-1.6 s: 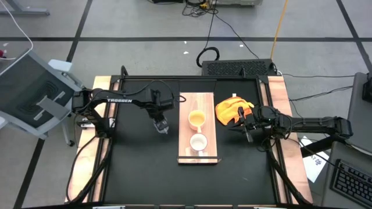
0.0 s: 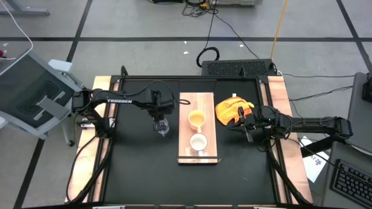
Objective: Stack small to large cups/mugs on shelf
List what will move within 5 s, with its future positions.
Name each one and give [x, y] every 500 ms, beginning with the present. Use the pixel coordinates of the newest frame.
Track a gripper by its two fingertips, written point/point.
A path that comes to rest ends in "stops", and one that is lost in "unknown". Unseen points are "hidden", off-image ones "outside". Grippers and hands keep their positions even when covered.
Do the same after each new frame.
left gripper: [158, 125]/[163, 122] [159, 126]/[164, 123] [159, 126]/[164, 123] [159, 125]/[164, 122] [159, 125]/[164, 122] [159, 125]/[164, 122] [159, 124]/[164, 121] [158, 122]/[162, 118] [156, 118]/[159, 114] [156, 117]/[158, 114] [156, 113]/[158, 111]

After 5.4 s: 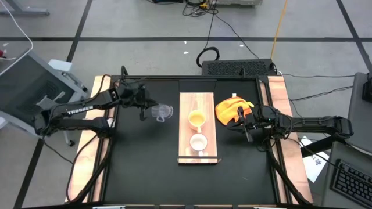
clear glass mug: [162, 112] [164, 105] [172, 97] [183, 91] [191, 91] [194, 92] [193, 93] [193, 96] [192, 99] stops
left gripper: [157, 105]/[158, 103] [159, 99]/[160, 97] [167, 91]/[169, 89] [180, 85]/[182, 82] [188, 85]/[191, 83] [191, 87]/[194, 85] [190, 89]/[193, 87] [190, 91]/[193, 89] [190, 93]/[193, 91] stops

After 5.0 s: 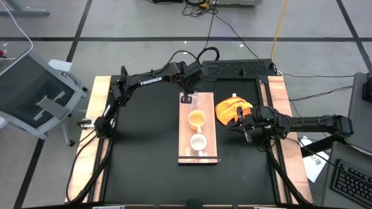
left gripper: [191, 94]/[195, 92] [191, 94]/[198, 92] [190, 92]/[198, 90] [181, 88]/[189, 86] [165, 90]/[171, 87] [155, 99]/[158, 97] [148, 112]/[150, 110] [145, 121]/[145, 119] [146, 126]/[146, 125] [146, 131]/[146, 130] [146, 132]/[146, 131]

